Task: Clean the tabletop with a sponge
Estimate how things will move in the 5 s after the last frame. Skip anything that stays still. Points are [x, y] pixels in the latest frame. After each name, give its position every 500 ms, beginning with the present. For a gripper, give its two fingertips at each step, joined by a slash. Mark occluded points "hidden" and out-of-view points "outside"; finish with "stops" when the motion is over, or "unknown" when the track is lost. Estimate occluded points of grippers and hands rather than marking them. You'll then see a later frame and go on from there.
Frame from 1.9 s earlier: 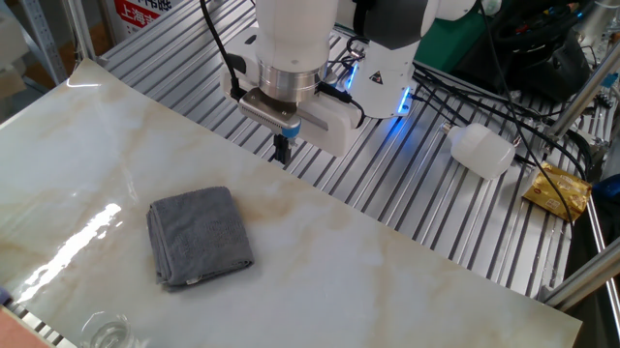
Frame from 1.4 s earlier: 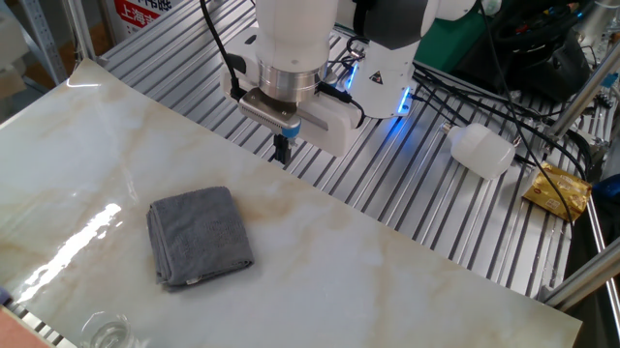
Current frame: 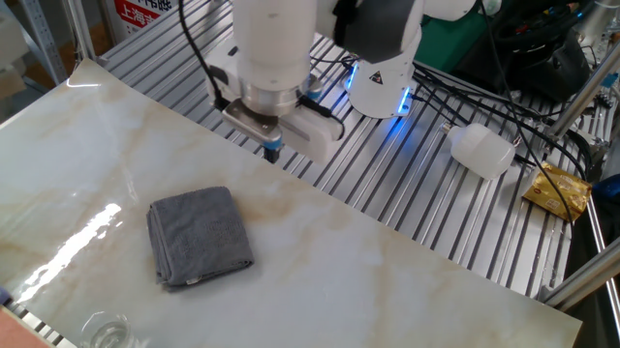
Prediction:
gripper: [272, 159]/[272, 159] [260, 164]/[260, 164] [256, 177]/[256, 177] [248, 179]/[248, 179] [241, 182]/[241, 182] [241, 182]/[241, 182] [228, 190]/[228, 190] [209, 206]/[209, 206] [204, 217]/[204, 217] stops

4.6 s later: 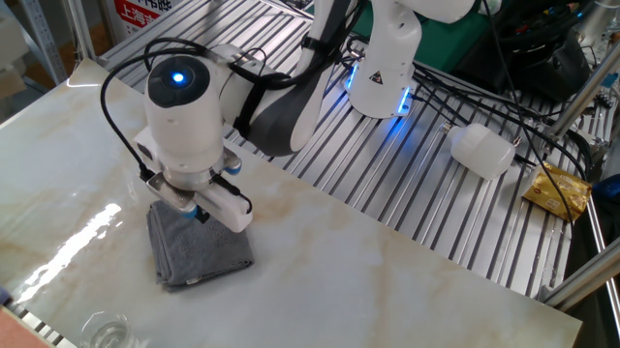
gripper: [204, 219]/[204, 219] [202, 223]/[202, 223] [192, 232]/[192, 232] [194, 233]/[194, 233] [195, 232]/[195, 232] [195, 232]/[195, 232] [195, 231]/[195, 231] [195, 231]/[195, 231] [195, 231]/[195, 231] [178, 220]/[211, 243] [179, 221]/[212, 243]

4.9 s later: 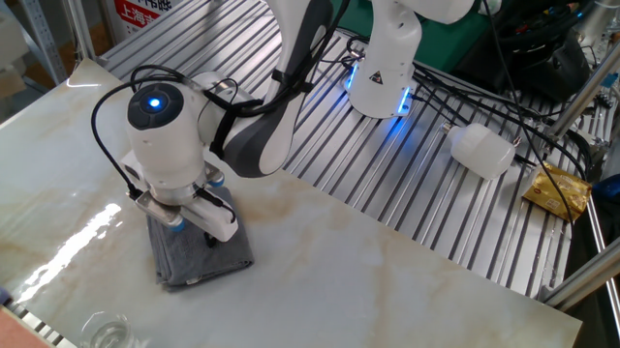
gripper: [178, 221]/[212, 243] [179, 221]/[213, 243] [184, 223]/[217, 245] [184, 226]/[216, 248] [183, 227]/[215, 249] [182, 227]/[214, 250] [182, 227]/[215, 250] [182, 228]/[214, 250] [182, 228]/[214, 250] [182, 228]/[214, 250] [193, 238]/[201, 244]

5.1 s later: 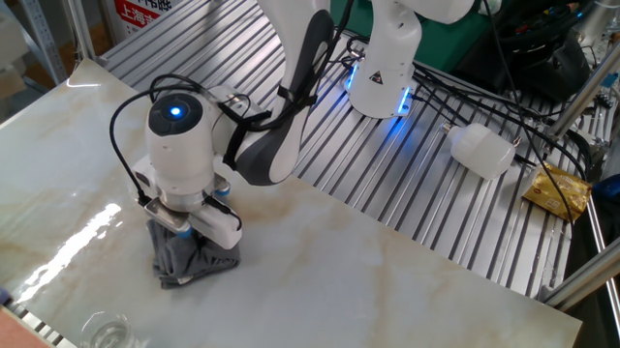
gray folded cloth: [194, 244] [215, 232] [236, 230] [254, 236] [263, 242] [267, 246] [268, 247] [283, 260] [296, 271] [316, 285] [326, 294]
gripper: [193, 238]/[200, 243] [209, 224]/[217, 229] [234, 216]/[242, 221] [247, 221]/[256, 227] [263, 231]/[271, 237] [263, 233]/[271, 238] [262, 234]/[271, 239] [275, 245]/[284, 250] [302, 261]/[311, 267] [316, 270]/[325, 276] [330, 283]/[339, 289]

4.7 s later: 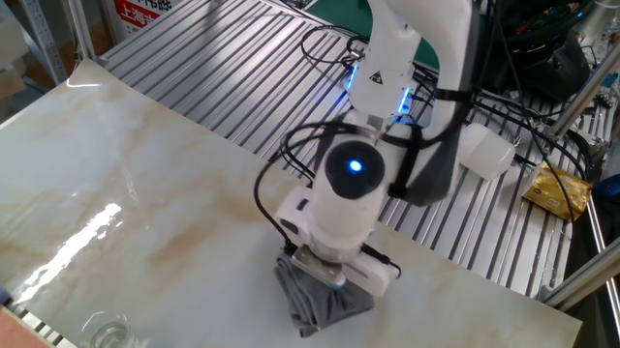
gray folded cloth: [324, 291] [328, 296] [333, 301] [333, 301] [330, 300] [333, 304] [341, 312] [349, 321] stops
gripper: [319, 274]/[328, 279] [332, 287]/[341, 293] [330, 287]/[339, 292] [324, 286]/[333, 291] [323, 287]/[332, 292] [322, 295]/[331, 301] [332, 302]/[341, 308] [344, 302]/[353, 309] stops

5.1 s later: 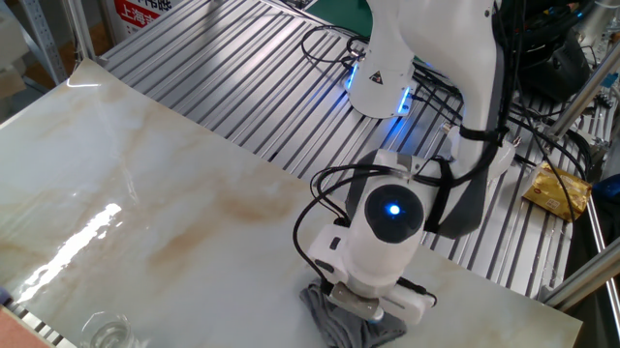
gray folded cloth: [353, 318] [362, 334] [360, 341] [347, 344] [337, 341] [342, 324] [349, 315] [355, 317] [361, 319] [352, 317] [342, 317]
gripper: [347, 303]/[357, 307] [357, 321]/[367, 327] [361, 333]/[371, 338] [346, 339]/[356, 344] [328, 330]/[338, 334] [337, 304]/[347, 308] [346, 304]/[356, 308] [366, 313]/[376, 318] [364, 310]/[374, 315] [346, 301]/[355, 305] [334, 304]/[344, 308]

